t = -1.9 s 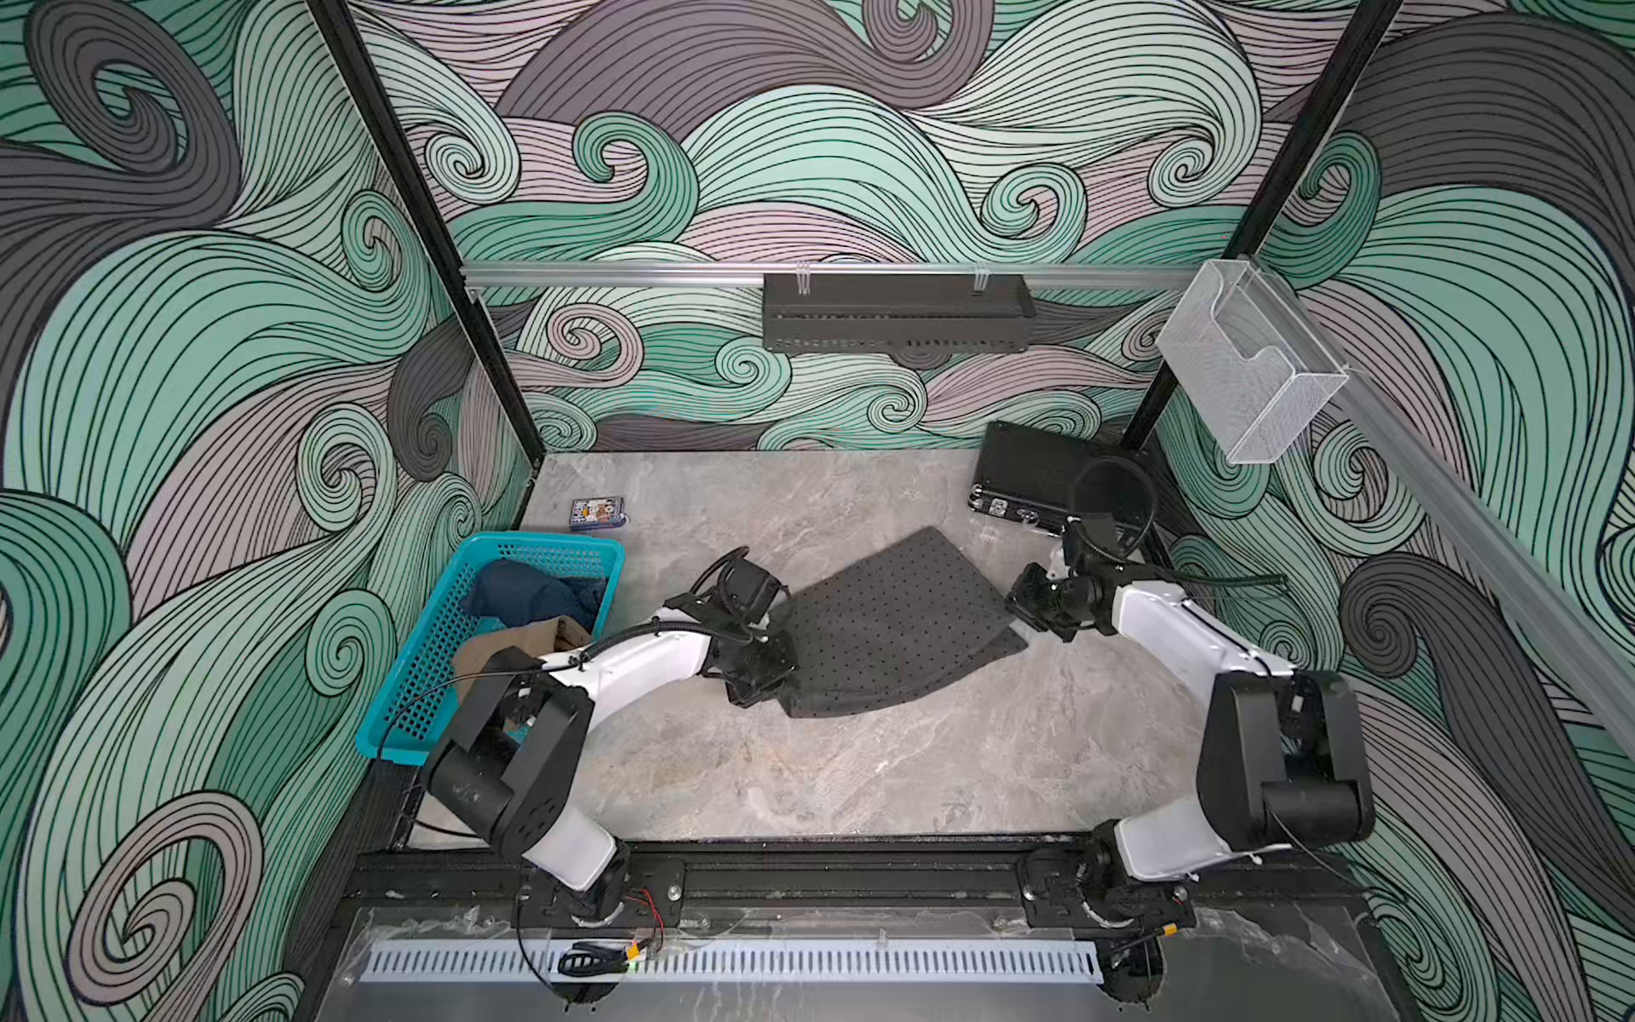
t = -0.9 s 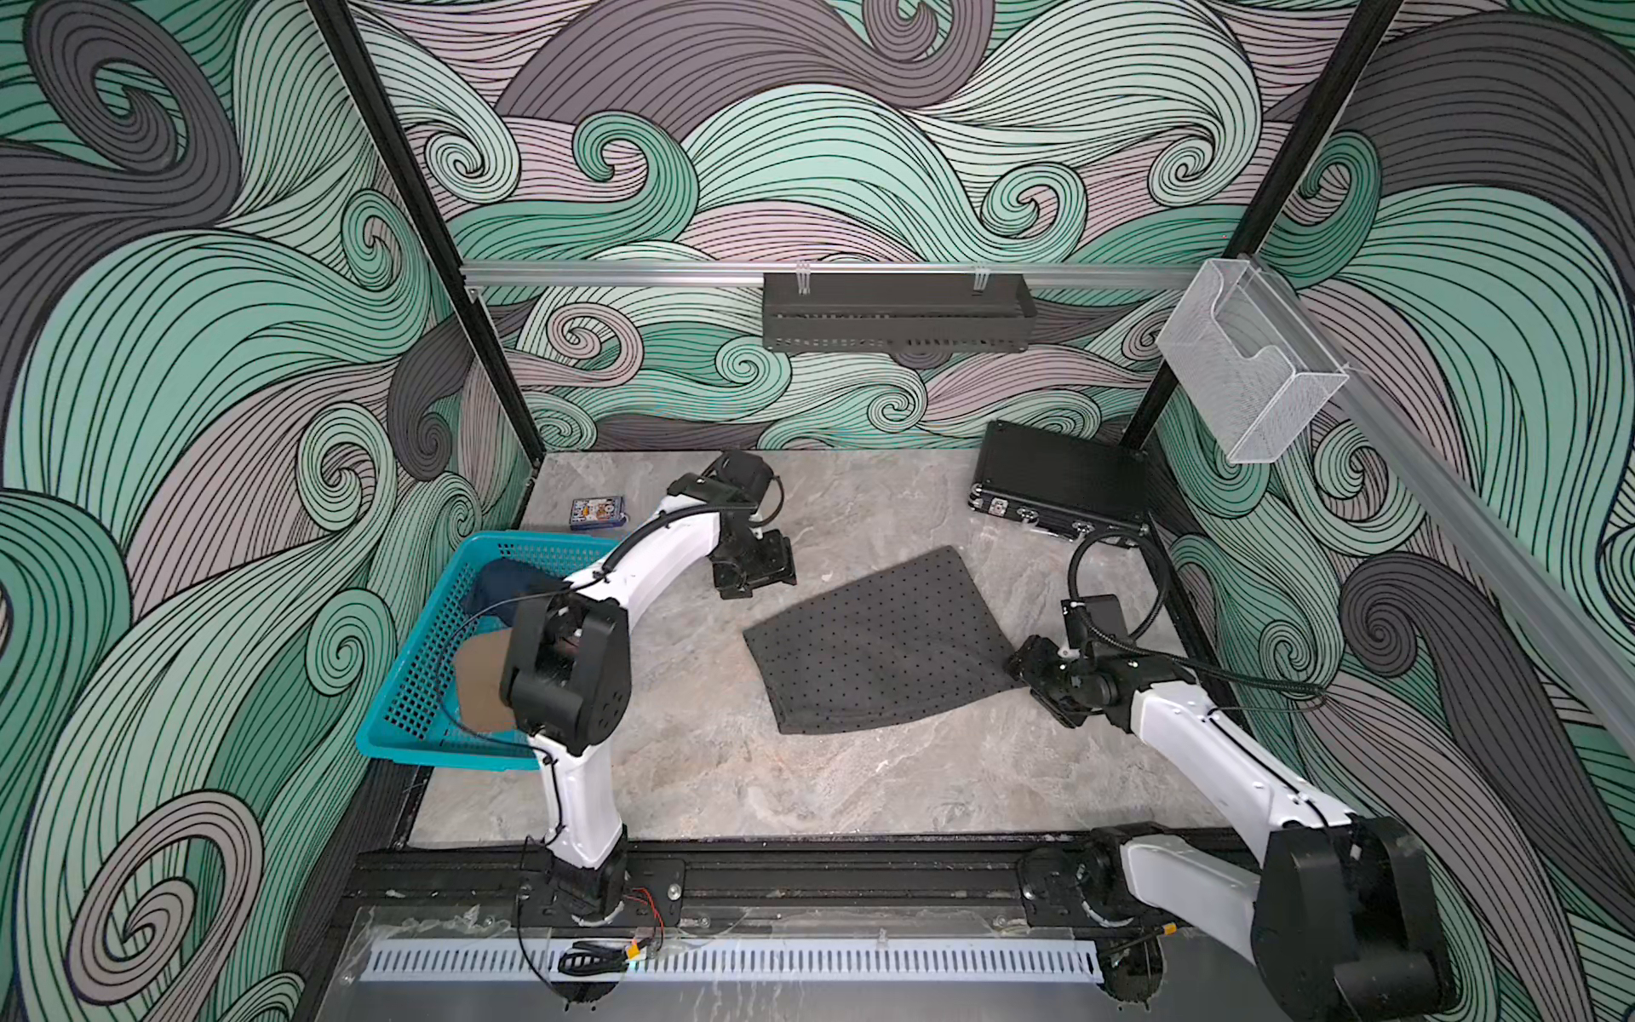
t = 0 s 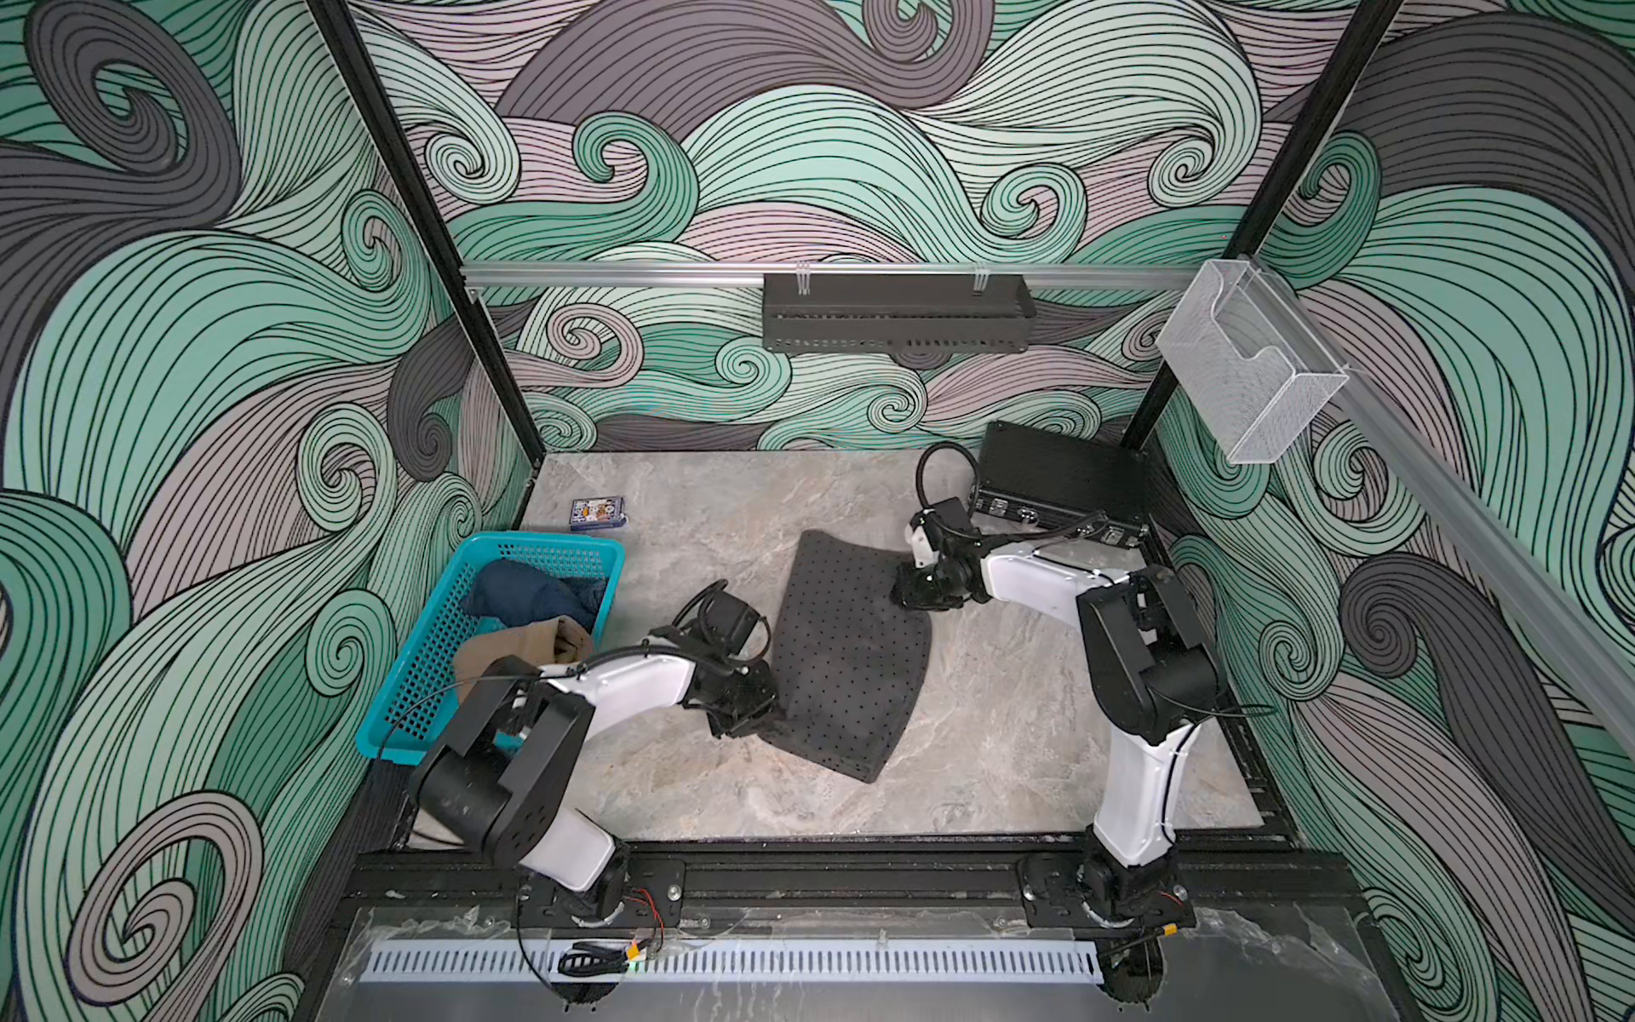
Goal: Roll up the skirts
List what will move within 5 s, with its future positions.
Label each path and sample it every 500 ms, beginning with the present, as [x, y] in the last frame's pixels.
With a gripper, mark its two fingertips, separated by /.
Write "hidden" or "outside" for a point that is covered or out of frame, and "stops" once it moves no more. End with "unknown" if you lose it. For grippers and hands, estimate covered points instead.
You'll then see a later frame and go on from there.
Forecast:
robot's left gripper: [771, 724]/[782, 717] [733, 725]/[774, 706] [680, 713]/[736, 678] [668, 707]/[718, 665] [670, 708]/[721, 667] [660, 708]/[710, 664] [672, 705]/[721, 666] [725, 727]/[772, 683] [760, 673]/[777, 657] stops
robot's right gripper: [892, 596]/[909, 598] [871, 636]/[919, 611] [824, 795]/[842, 740] [833, 766]/[840, 751] [833, 796]/[856, 748] [832, 760]/[835, 755] [805, 746]/[810, 745] [790, 727]/[793, 729] [789, 724]/[792, 726] [794, 709]/[818, 716] [789, 753]/[829, 712]

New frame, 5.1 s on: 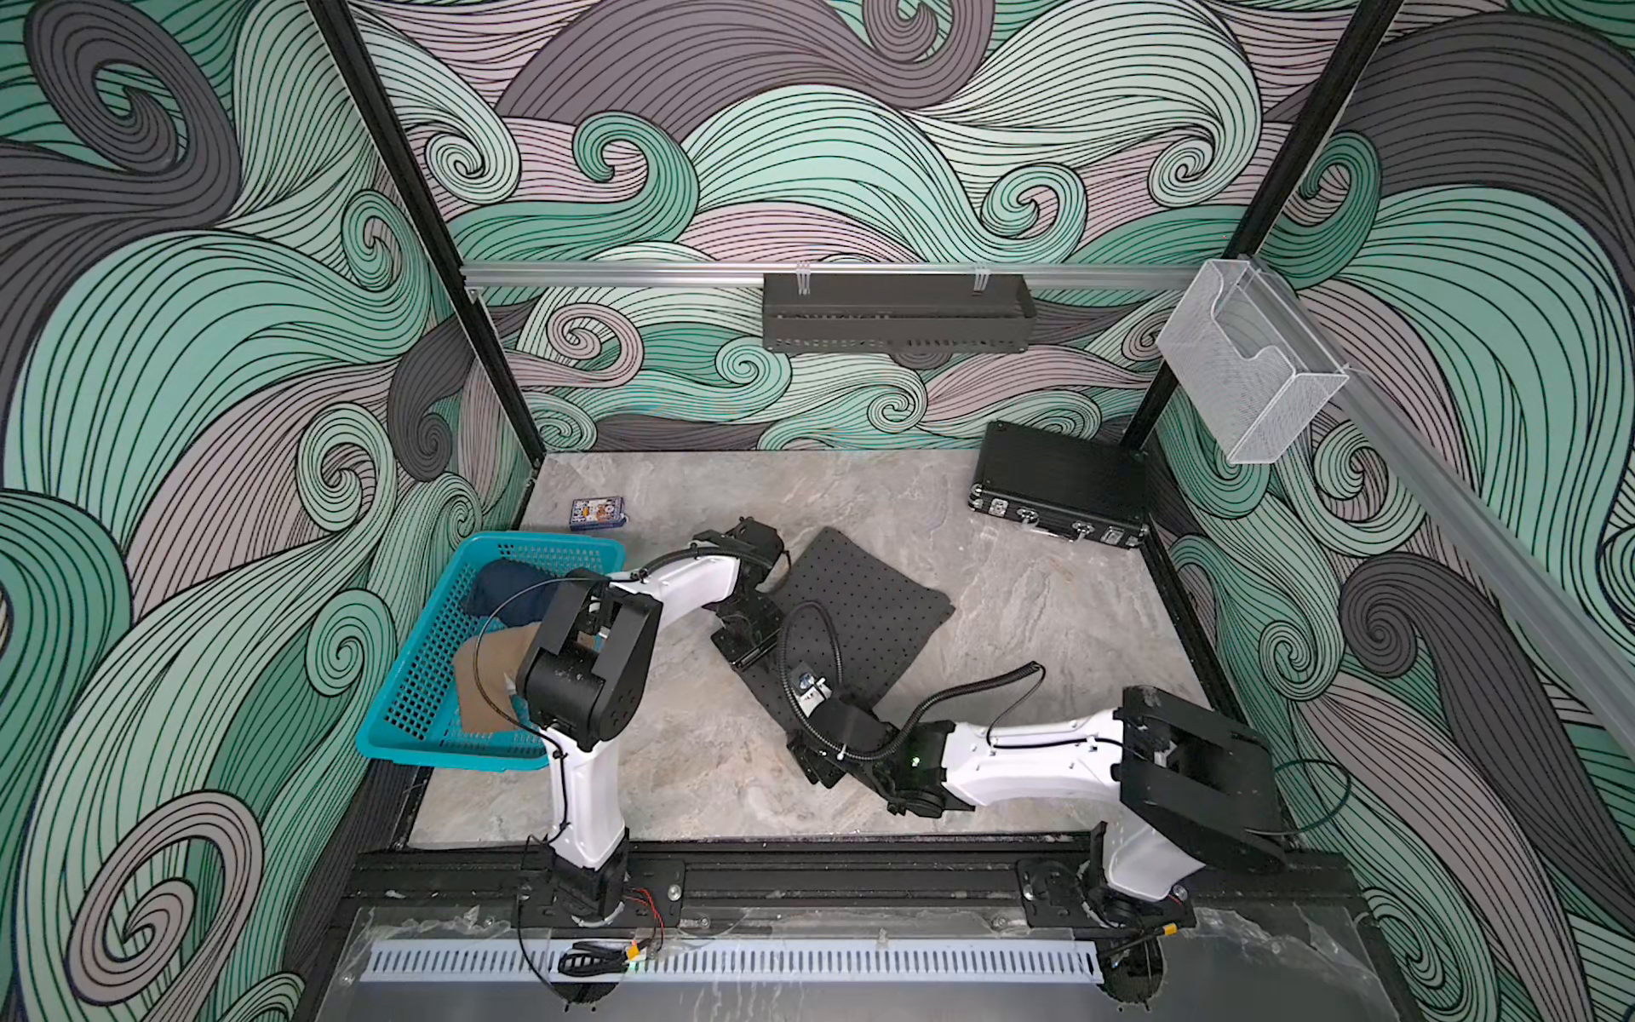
robot's left gripper: [768, 668]/[771, 666] [768, 668]/[771, 666] [769, 668]/[772, 666] [770, 668]/[773, 666] [732, 662]/[780, 632] [741, 706]/[783, 676] [757, 674]/[768, 662] [762, 660]/[763, 659] [729, 672]/[731, 671] [732, 675]/[734, 674] [721, 669]/[750, 653]
robot's right gripper: [790, 735]/[827, 701] [827, 693]/[831, 691] [798, 691]/[827, 675] [811, 713]/[817, 710] [806, 702]/[809, 702] [809, 701]/[811, 702] [809, 702]/[811, 703] [827, 692]/[851, 690] [784, 772]/[803, 721] [750, 744]/[762, 704] [783, 708]/[787, 703]

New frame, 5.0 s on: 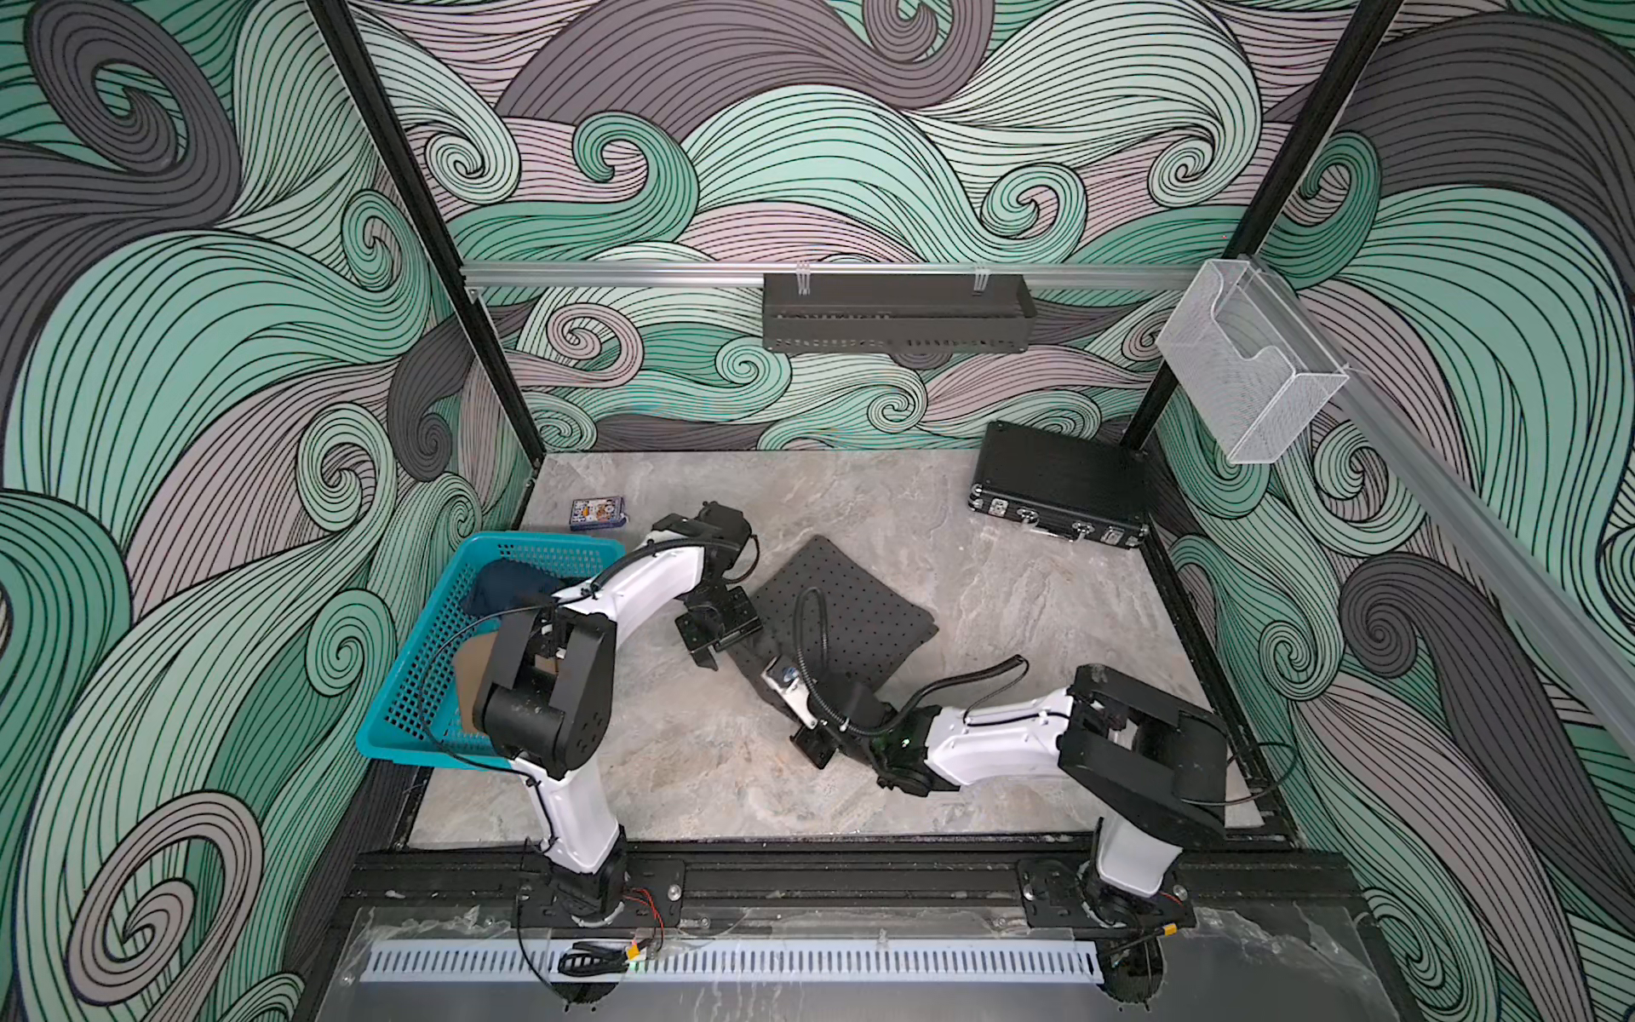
robot's left gripper: [719, 667]/[752, 648] [719, 634]/[766, 603] [745, 641]/[779, 620] [728, 656]/[731, 655] [697, 643]/[724, 631] [736, 666]/[756, 655] [771, 652]/[777, 648] [776, 651]/[783, 648] [777, 651]/[784, 648] [777, 650]/[784, 648] [763, 629]/[791, 614]
robot's right gripper: [786, 706]/[789, 702] [807, 686]/[810, 685] [802, 693]/[804, 693] [810, 687]/[812, 689] [811, 689]/[815, 692] [812, 690]/[815, 693] [815, 689]/[818, 691] [845, 680]/[878, 677] [824, 746]/[854, 683] [821, 716]/[832, 687] [820, 697]/[826, 689]

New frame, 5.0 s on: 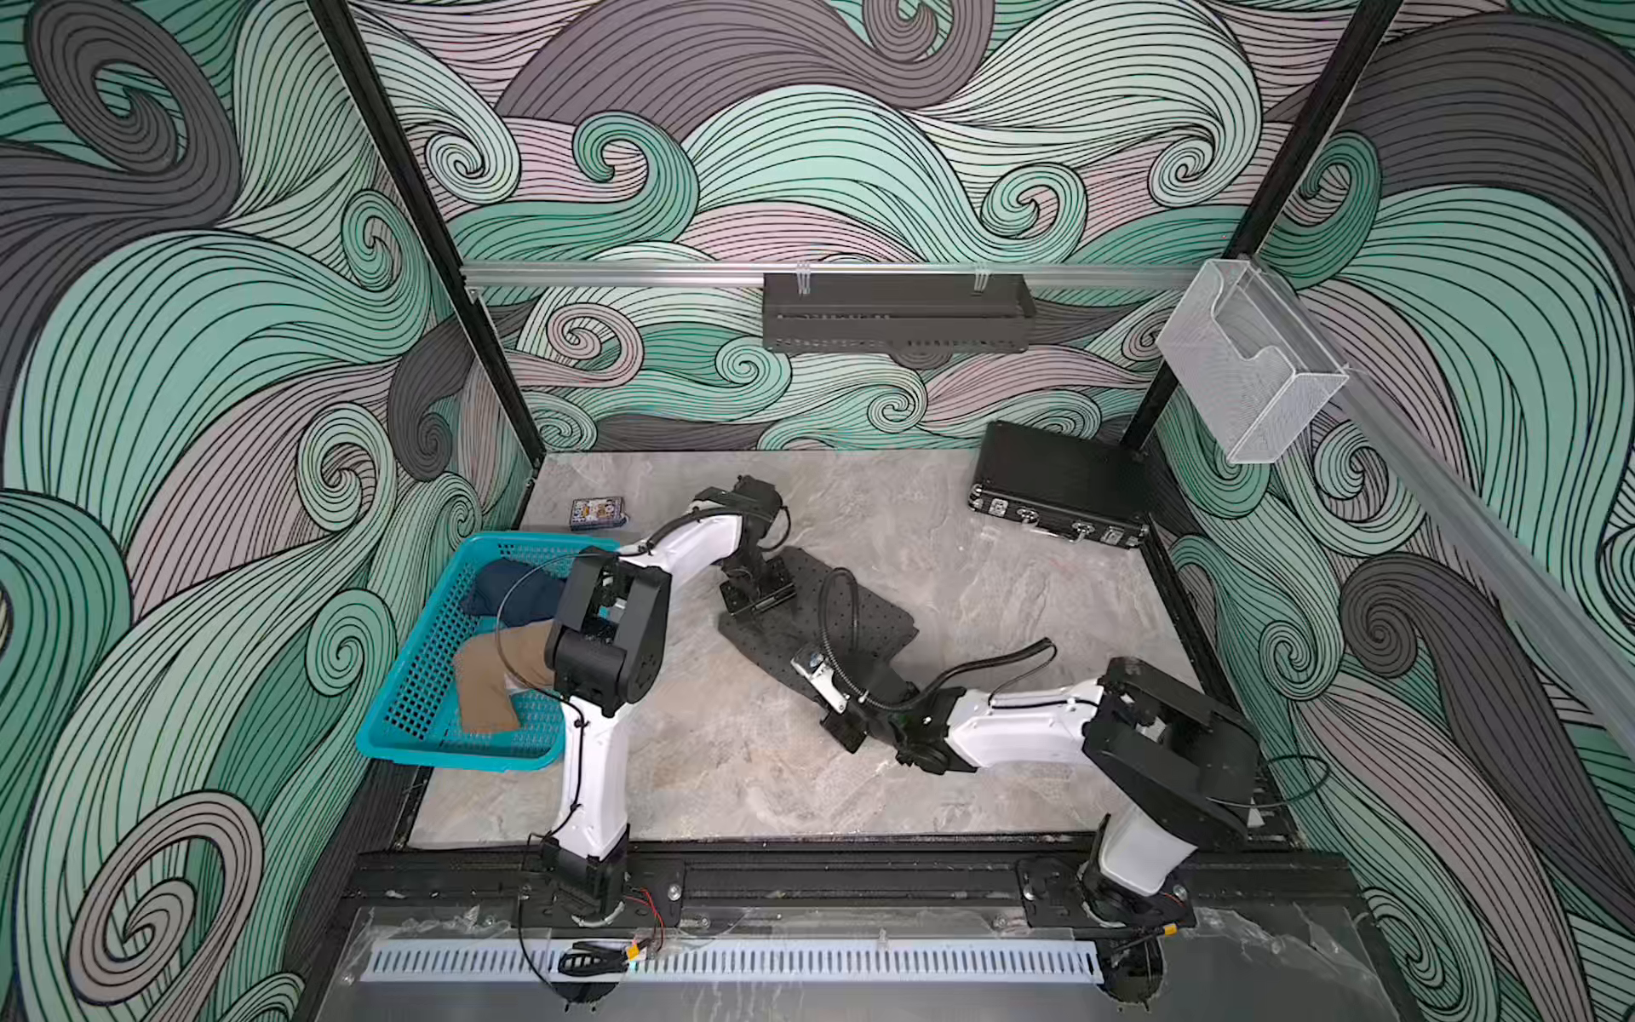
dark grey dotted skirt: [817, 629] [835, 611] [843, 608] [850, 608] [855, 608] [856, 608] [857, 608] [858, 608] [857, 605] [874, 602] [883, 602]
robot's left gripper: [763, 629]/[792, 614] [729, 616]/[763, 591] [767, 615]/[799, 593] [806, 599]/[829, 587] [807, 599]/[833, 592] [813, 599]/[838, 595] [813, 601]/[839, 598] [810, 601]/[840, 597] [790, 586]/[826, 569] [772, 588]/[807, 564] [824, 597]/[856, 577]
robot's right gripper: [820, 698]/[826, 689] [835, 662]/[839, 663] [843, 660]/[845, 665] [847, 656]/[848, 661] [853, 653]/[865, 668] [864, 681]/[901, 654] [840, 724]/[860, 664] [846, 674]/[854, 657] [862, 658]/[864, 656] stops

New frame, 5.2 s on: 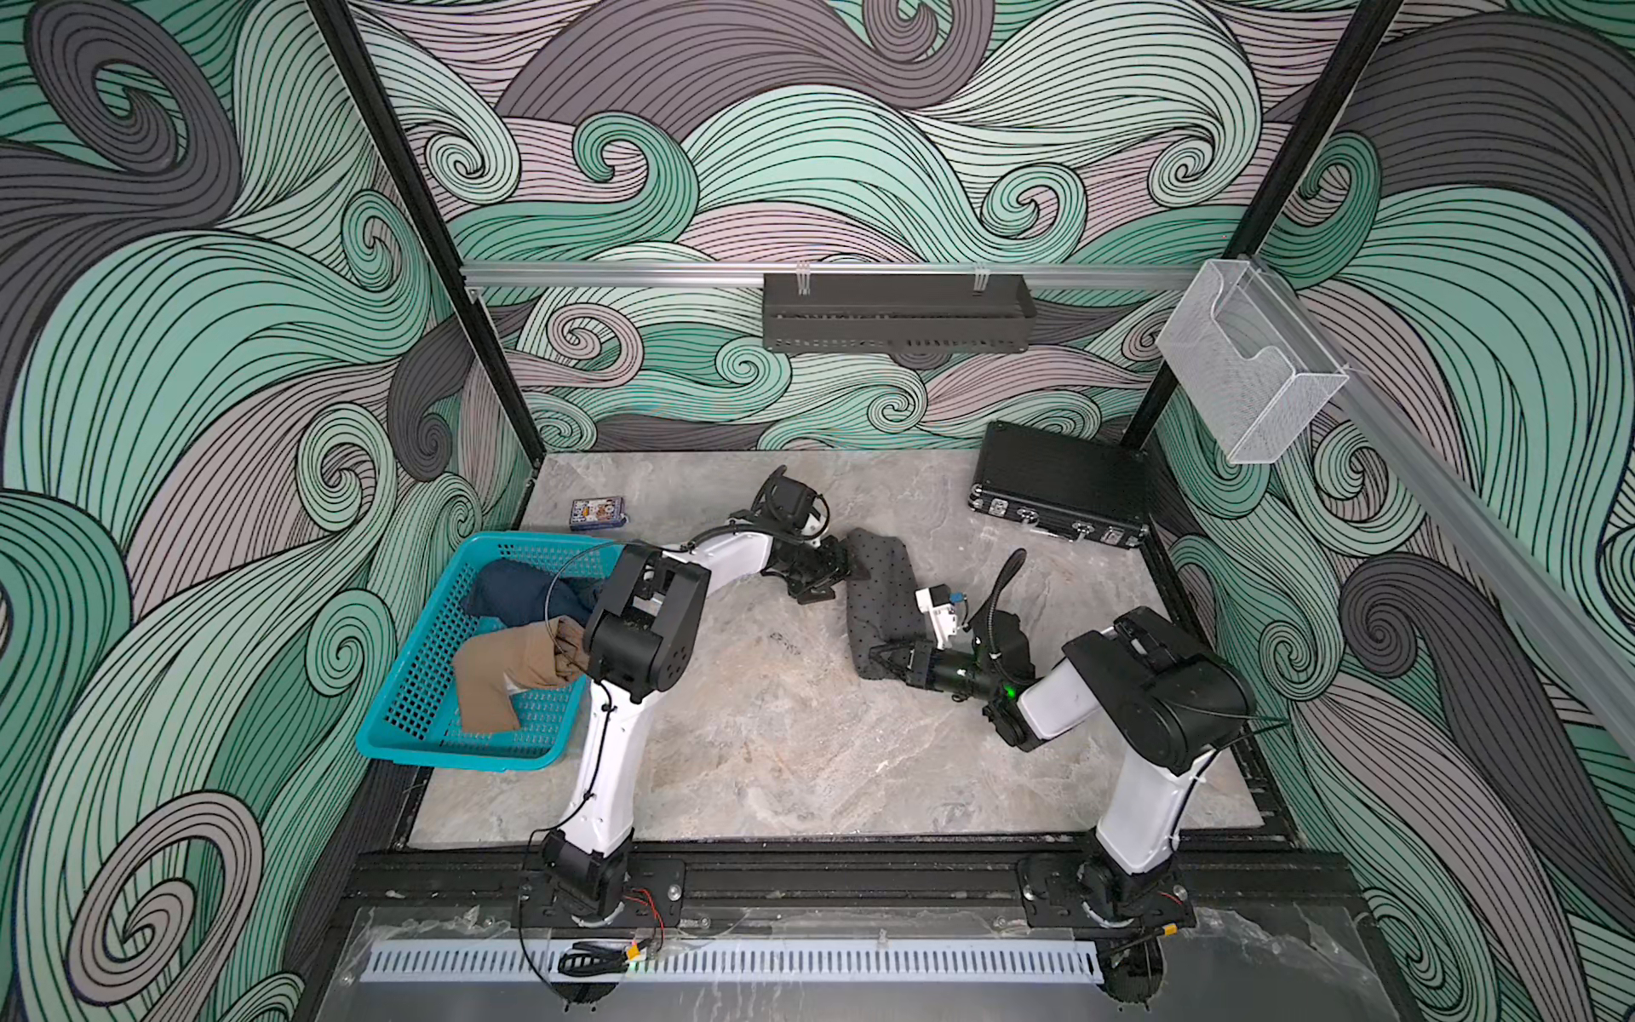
dark grey dotted skirt: [884, 603] [856, 616] [807, 640] [796, 638] [797, 634] [798, 630] [799, 625] [808, 617] [822, 608] [845, 603] [859, 606]
robot's left gripper: [837, 594]/[869, 577] [841, 585]/[846, 584] [755, 623]/[760, 624] [780, 601]/[784, 602] [780, 602]/[785, 604] [778, 605]/[783, 607] [772, 592]/[803, 594] [752, 608]/[778, 596] [791, 624]/[812, 609] [824, 614]/[845, 600] [845, 608]/[848, 607]
robot's right gripper: [871, 653]/[872, 653] [869, 659]/[870, 659] [811, 702]/[812, 703] [813, 713]/[825, 719] [801, 688]/[846, 684] [793, 681]/[815, 681] [817, 681]/[819, 682] [824, 679]/[826, 680] [827, 671]/[829, 672] [830, 660]/[831, 662] [838, 661]/[845, 667]

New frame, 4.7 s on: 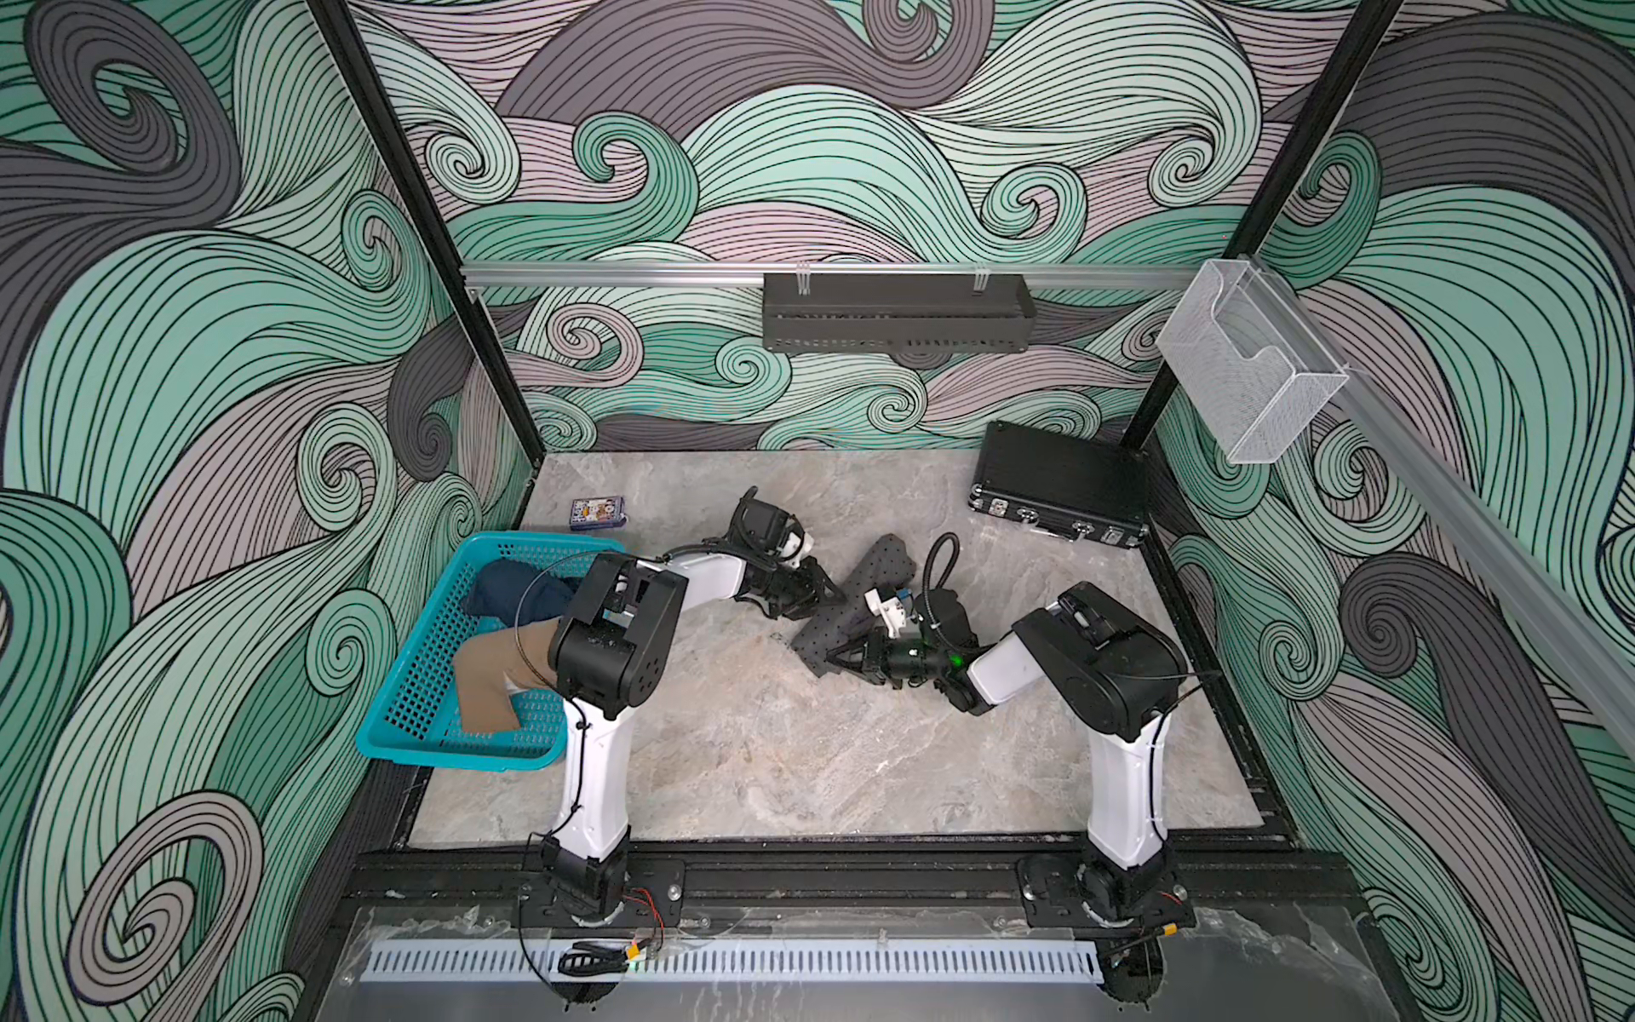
dark grey dotted skirt: [856, 603] [861, 608] [864, 608] [870, 615] [871, 616] [874, 616] [875, 613] [874, 609] [869, 595] [830, 542] [703, 497]
robot's left gripper: [833, 610]/[846, 603] [847, 613]/[850, 613] [848, 614]/[850, 614] [857, 622]/[859, 622] [843, 630]/[879, 627] [856, 636]/[887, 629] [850, 636]/[883, 625] [860, 636]/[891, 624] [884, 635]/[889, 633] [863, 597]/[873, 595] [727, 507]/[737, 499]
robot's right gripper: [832, 660]/[833, 661] [837, 655]/[852, 666] [885, 614]/[909, 640] [873, 589]/[898, 613] [884, 601]/[886, 604] [884, 597]/[887, 601] [883, 596]/[885, 600] [882, 589]/[883, 594] [885, 583]/[885, 589] [903, 569]/[906, 596] [907, 578]/[917, 608]

